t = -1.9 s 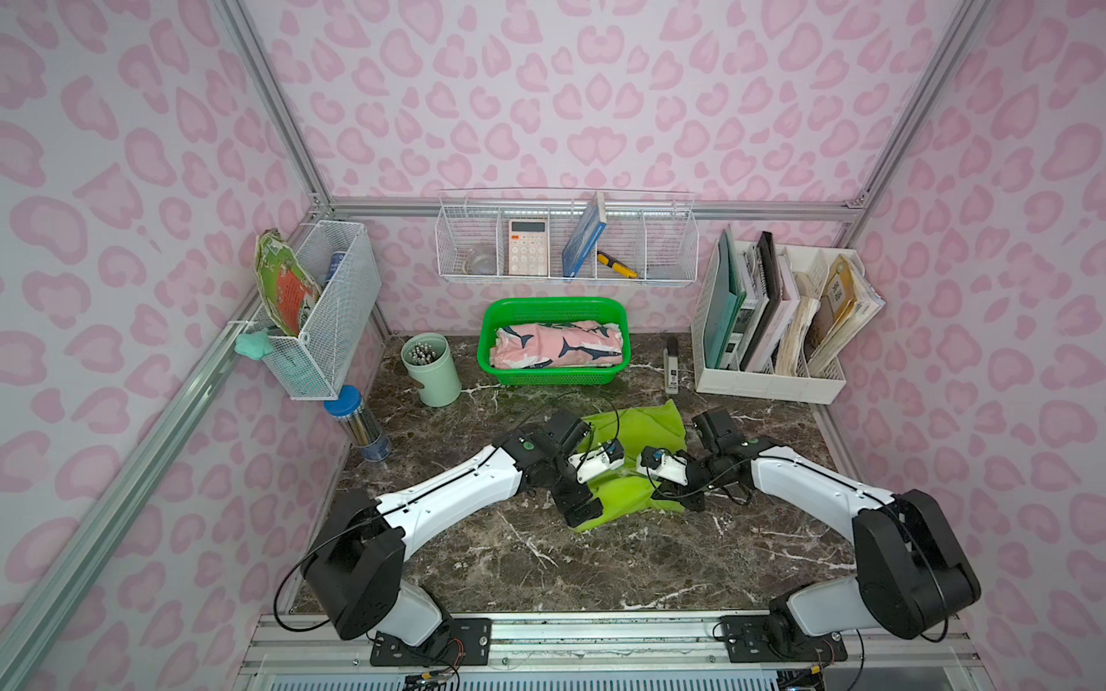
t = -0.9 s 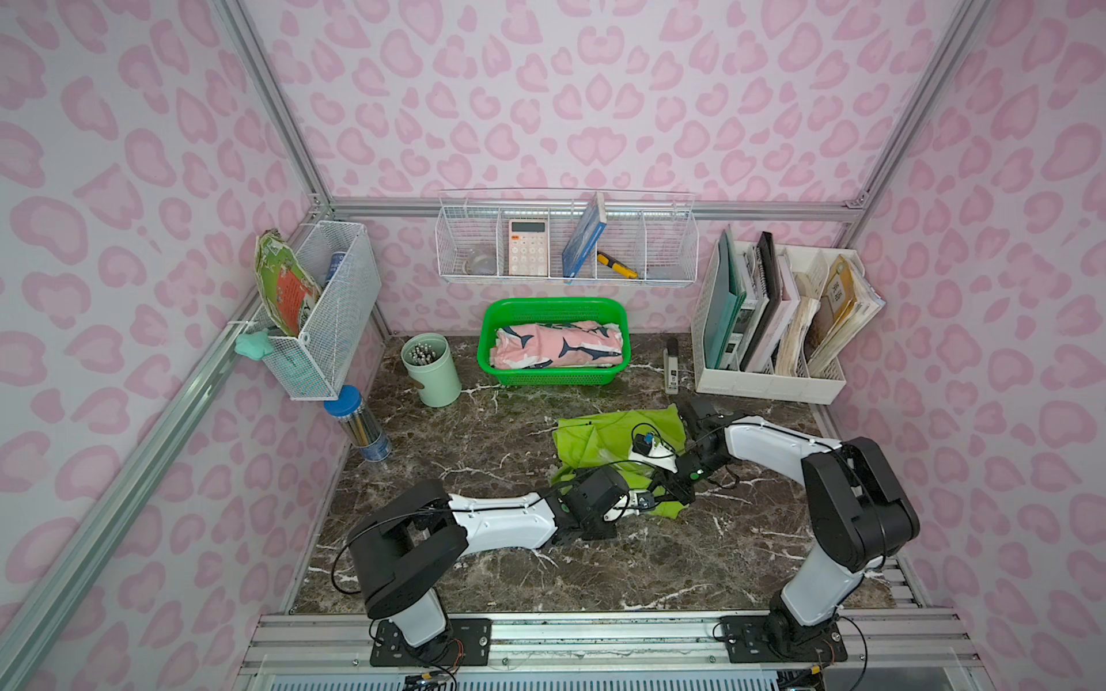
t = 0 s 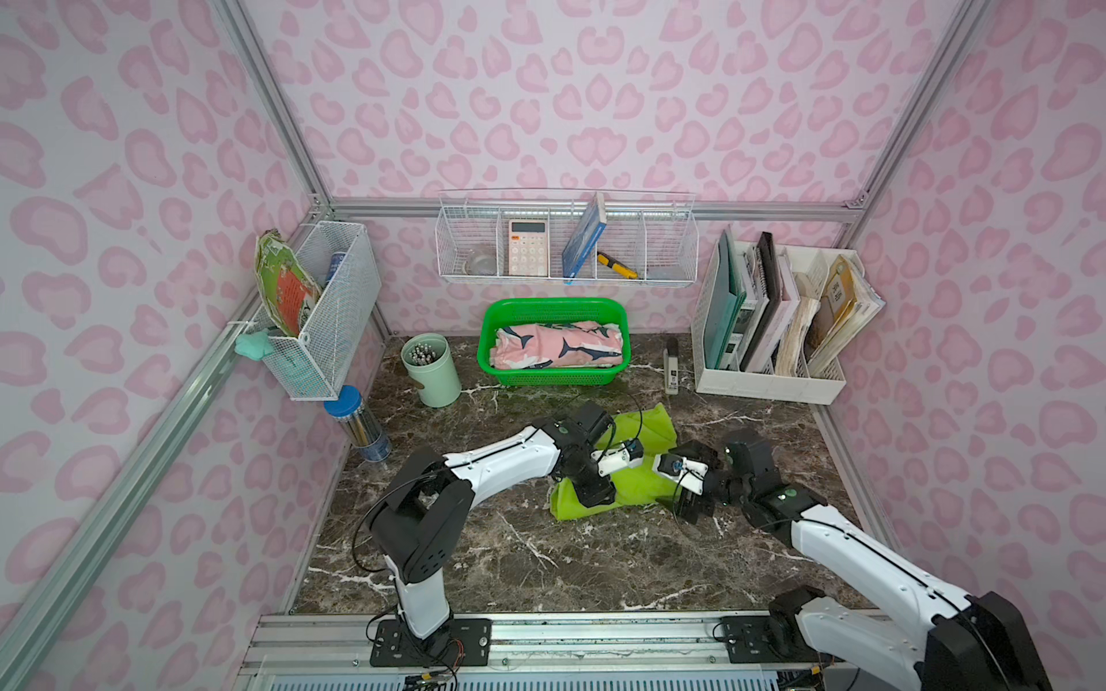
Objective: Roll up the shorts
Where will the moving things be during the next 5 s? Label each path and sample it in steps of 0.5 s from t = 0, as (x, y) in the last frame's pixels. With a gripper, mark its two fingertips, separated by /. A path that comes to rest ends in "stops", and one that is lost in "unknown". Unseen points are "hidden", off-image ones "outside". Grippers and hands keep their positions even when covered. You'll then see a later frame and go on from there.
robot's left gripper: (603, 483)/(612, 503) (608, 505)/(617, 517) (593, 497)/(612, 523) (560, 462)/(584, 501) (581, 485)/(591, 534) (588, 485)/(589, 490) (598, 491)/(600, 498) (599, 498)/(601, 502) (601, 500)/(604, 504) (577, 470)/(598, 497) (572, 463)/(591, 505)
robot's right gripper: (658, 499)/(670, 454) (648, 522)/(651, 476) (643, 490)/(643, 486) (636, 498)/(636, 495) (624, 500)/(624, 498) (632, 504)/(632, 487) (659, 473)/(678, 433) (647, 516)/(654, 465) (642, 508)/(640, 476) (643, 489)/(643, 484) (640, 493)/(640, 488)

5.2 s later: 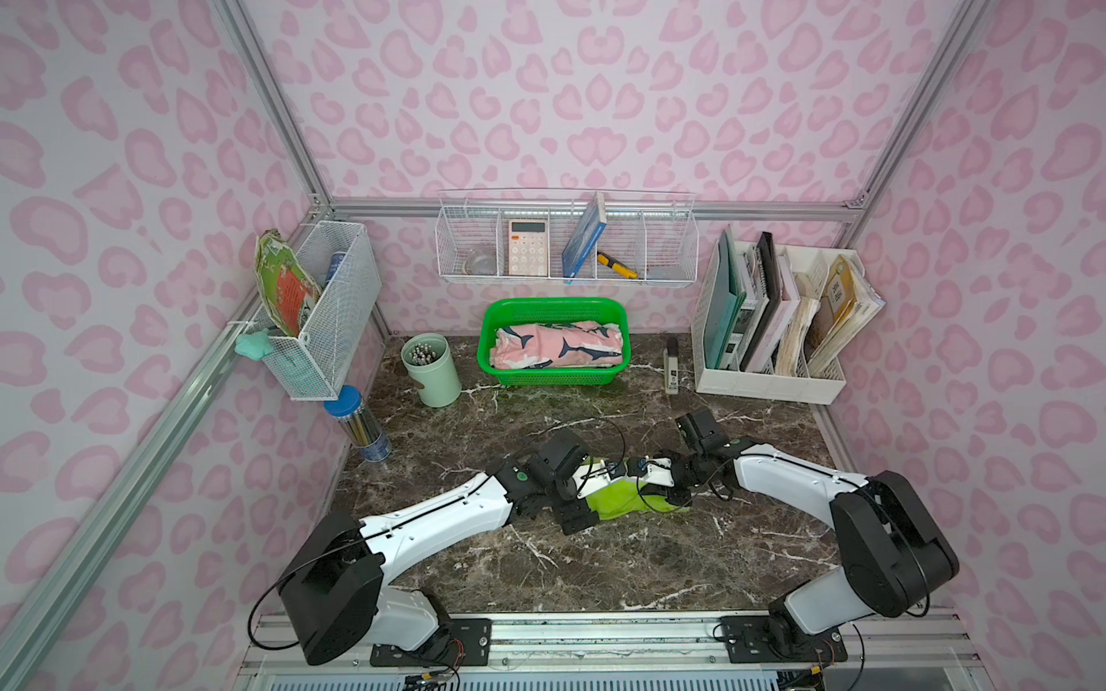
lime green shorts: (627, 491) (633, 498) (634, 499) (634, 490) (622, 447) (603, 356) (581, 290) (559, 331) (558, 338) stops
robot's left gripper: (580, 468)/(595, 514) (581, 470)/(598, 513) (595, 506)/(598, 511) (591, 494)/(595, 500) (582, 444)/(587, 449) (562, 325)/(567, 330) (535, 295)/(540, 299) (518, 336)/(523, 339) (521, 347)/(527, 351) (501, 338)/(529, 351) (534, 311)/(535, 312)
robot's right gripper: (641, 495)/(640, 490) (646, 501)/(645, 496) (652, 502)/(652, 497) (652, 494)/(652, 489) (648, 448)/(649, 443) (633, 338)/(635, 333) (603, 302)/(604, 298) (578, 330)/(578, 326) (577, 342)/(578, 338) stops

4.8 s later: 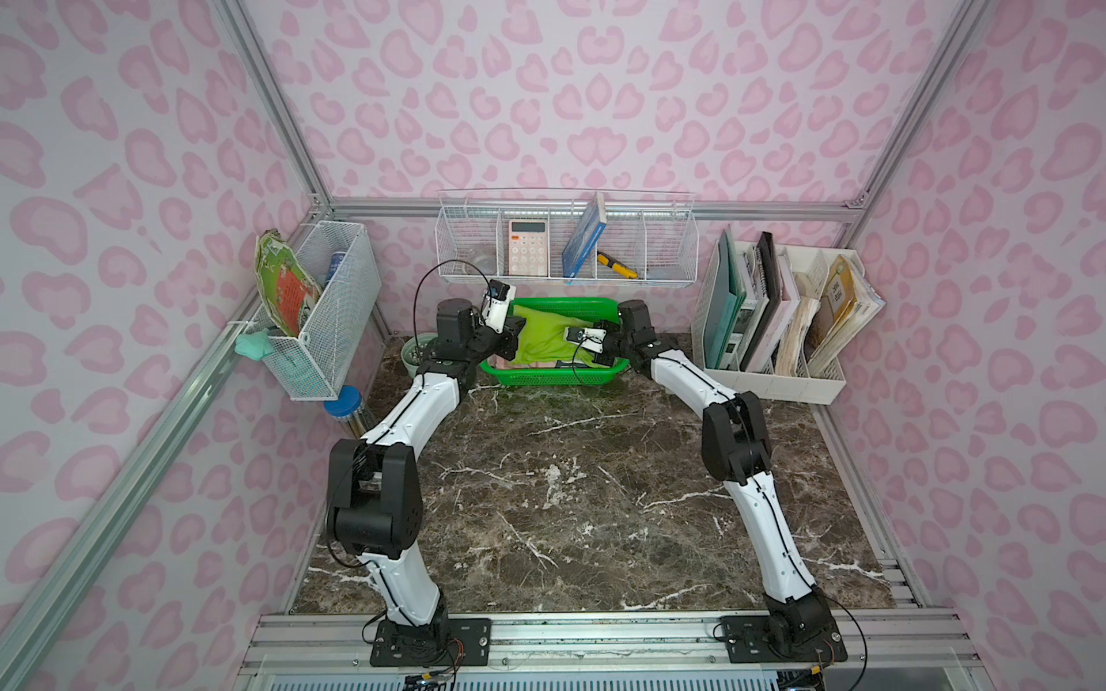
robot's left gripper: (521, 319)/(524, 321) (551, 319)/(552, 320) (550, 332)/(551, 332) (548, 334)/(549, 334) (546, 336)/(547, 336) (544, 341)/(545, 342) (538, 344)/(540, 344) (524, 333)/(538, 334) (461, 344)/(505, 343) (421, 414)/(465, 404) (417, 437)/(460, 430)
robot's right gripper: (578, 344)/(579, 339) (579, 344)/(579, 340) (578, 358)/(582, 334) (586, 348)/(587, 344) (584, 332)/(584, 332) (583, 346)/(584, 345) (590, 343)/(591, 342) (589, 332)/(599, 318) (615, 356)/(642, 323) (691, 399)/(732, 384) (719, 426)/(763, 421)

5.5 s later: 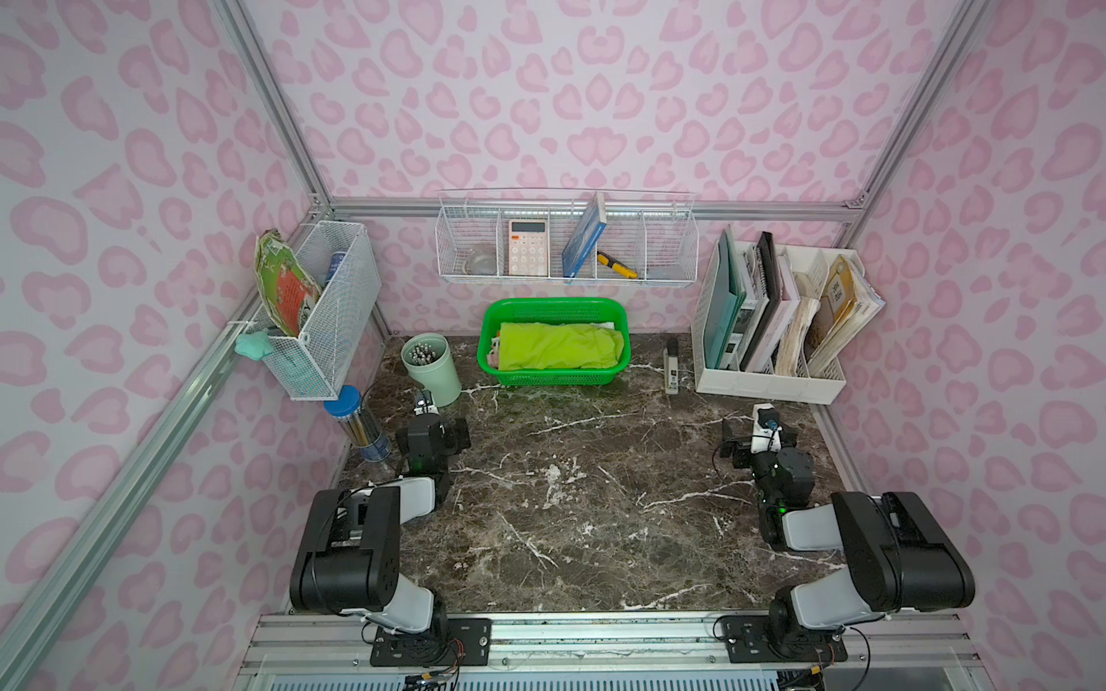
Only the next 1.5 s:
robot's right gripper: (726, 420)/(771, 418) (726, 420)/(770, 417) (731, 425)/(776, 424) (751, 419)/(797, 428)

